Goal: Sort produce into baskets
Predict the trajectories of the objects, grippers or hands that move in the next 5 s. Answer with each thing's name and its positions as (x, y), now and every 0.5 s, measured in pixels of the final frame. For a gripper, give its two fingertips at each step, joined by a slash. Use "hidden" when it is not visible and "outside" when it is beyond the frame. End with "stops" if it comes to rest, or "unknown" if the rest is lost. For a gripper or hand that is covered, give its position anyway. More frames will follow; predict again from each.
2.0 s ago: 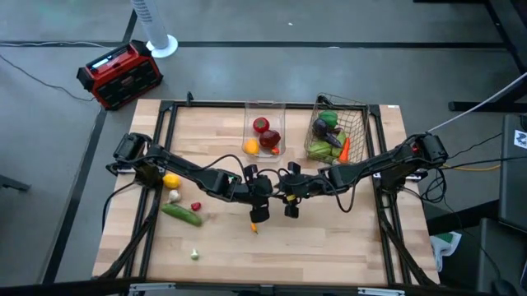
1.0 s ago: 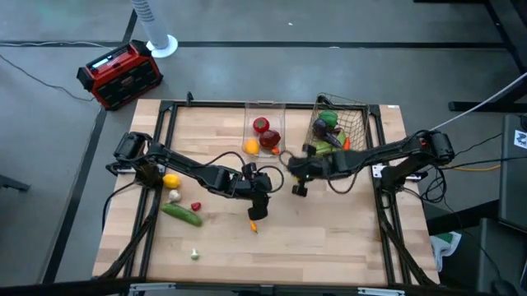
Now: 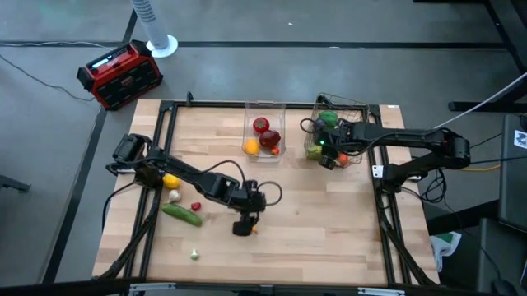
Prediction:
small orange pepper: (254, 226) (254, 226) hidden hidden hidden (279, 199) (290, 188) (293, 187) stops
robot's left gripper: (261, 208)/(259, 220) (258, 221)/(253, 232) (257, 223)/(252, 232) (255, 225)/(254, 229) (263, 216)/(262, 219) (282, 195)/(282, 199) (292, 187)/(292, 191) stops
robot's right gripper: (325, 148)/(328, 142) (320, 152)/(325, 142) (320, 153)/(325, 142) (320, 153)/(325, 142) (317, 154)/(321, 143) (306, 163)/(310, 153) (299, 182)/(301, 171) (301, 191)/(302, 180) (300, 190)/(301, 182) (301, 188)/(301, 185) (301, 187)/(301, 187)

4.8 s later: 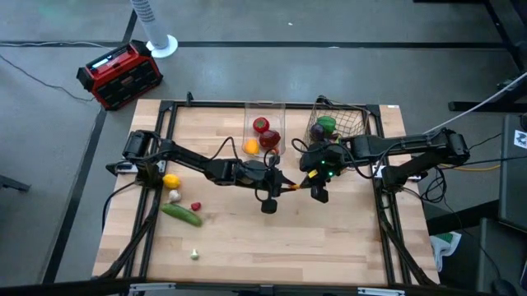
small orange pepper: (294, 187) (297, 182) hidden (326, 156) hidden hidden hidden hidden hidden hidden (329, 157)
small green and white floret: (194, 255) (194, 255) (194, 255) (194, 255) hidden hidden hidden hidden hidden (291, 177) (308, 146)
robot's left gripper: (296, 186)/(296, 190) (296, 182)/(296, 192) (292, 182)/(291, 194) (252, 197)/(252, 208) (208, 237)/(207, 248) (194, 251)/(194, 263) (195, 248)/(196, 260) (201, 247)/(202, 255) (241, 218)/(241, 226) (294, 175)/(295, 184) (309, 142)/(312, 150)
robot's right gripper: (301, 187)/(301, 186) (301, 184)/(301, 184) (326, 151)/(326, 151) (335, 151)/(336, 147) (334, 155)/(338, 144) (331, 154)/(335, 144) (331, 154)/(335, 144) (330, 154)/(333, 144) (314, 164)/(316, 155) (307, 169)/(309, 159) (301, 156)/(303, 146)

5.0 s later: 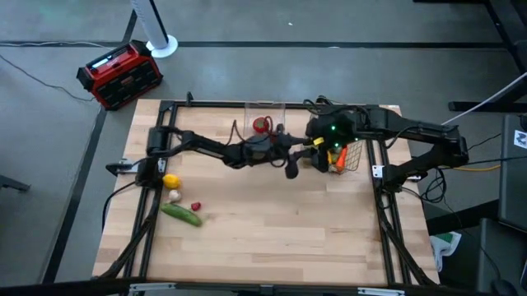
small red radish: (196, 206) (196, 206) (196, 206) (196, 206) (196, 206) hidden hidden hidden hidden (272, 192) (277, 190)
robot's left gripper: (309, 142)/(312, 150) (316, 139)/(319, 148) (308, 137)/(312, 151) (241, 161)/(244, 175) (200, 195)/(205, 208) (192, 199)/(198, 212) (195, 203)/(198, 211) (208, 207)/(210, 212) (251, 202)/(253, 206) (272, 193)/(273, 197) (278, 190)/(279, 194)
robot's right gripper: (301, 156)/(303, 146) (302, 153)/(305, 143) (305, 152)/(308, 142) (307, 151)/(310, 141) (308, 152)/(310, 141) (295, 163)/(296, 152) (288, 182)/(288, 171) (282, 189)/(282, 179) (277, 192)/(276, 182) stops

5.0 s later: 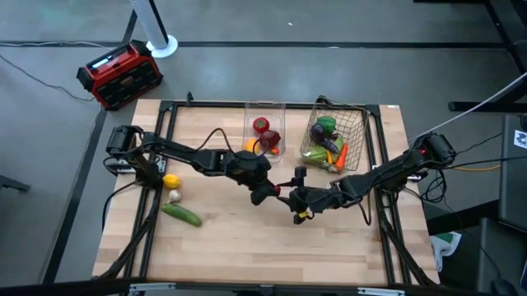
small red radish: (277, 190) (277, 190) (277, 191) (294, 172) (311, 153) hidden hidden hidden hidden hidden hidden
robot's left gripper: (278, 190)/(279, 194) (278, 191)/(280, 195) (278, 192)/(279, 197) (273, 190)/(274, 197) (268, 181)/(269, 188) (239, 165)/(242, 173) (192, 166)/(199, 174) (180, 180)/(191, 186) (169, 196)/(181, 199) stops
robot's right gripper: (277, 196)/(277, 185) (277, 196)/(277, 185) (277, 195)/(277, 188) (281, 194)/(281, 186) (309, 158)/(311, 151) (323, 147)/(325, 140) (324, 149)/(326, 141) (322, 153)/(327, 138) (321, 159)/(325, 143) stops

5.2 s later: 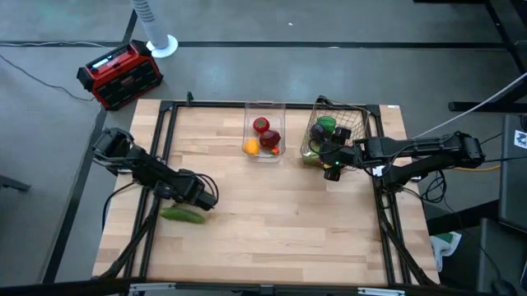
white garlic bulb: hidden hidden hidden (287, 145) (307, 138) (310, 143) stops
robot's left gripper: (172, 196)/(184, 199) (180, 198)/(189, 201) (231, 177)/(240, 181) (288, 140)/(294, 145) (308, 134)/(313, 139) (315, 135)/(322, 143) (312, 138)/(318, 150) (239, 161)/(244, 175) (205, 198)/(207, 214) (195, 206)/(198, 221) (196, 206)/(199, 216)
robot's right gripper: (321, 159)/(325, 143) (321, 159)/(325, 143) (321, 159)/(325, 143) (318, 154)/(323, 138) stops

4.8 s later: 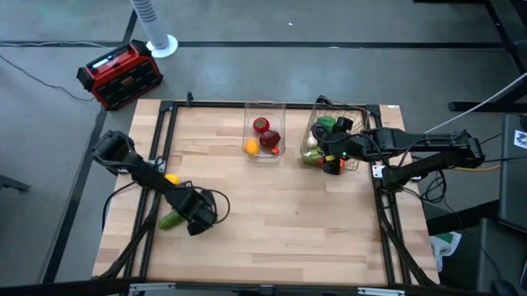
green cucumber: (179, 215) (199, 219) (244, 211) (284, 167) (310, 150) (309, 140) (311, 140) (324, 154) (328, 154) stops
robot's left gripper: (192, 203)/(196, 217) (199, 208)/(201, 214) (256, 201)/(258, 207) (287, 153)/(289, 158) (309, 136)/(311, 142) (312, 124)/(314, 129) (310, 122)/(313, 128) (308, 121)/(314, 132) (289, 127)/(294, 139) (218, 145)/(221, 157) (183, 165)/(186, 176)
robot's right gripper: (318, 152)/(323, 135) (318, 152)/(323, 135) (318, 152)/(323, 134) (318, 152)/(323, 134) (318, 151)/(323, 134) (318, 151)/(323, 134) (318, 151)/(323, 134) (318, 151)/(323, 134) (318, 151)/(323, 134) (318, 151)/(323, 134) (333, 153)/(338, 137)

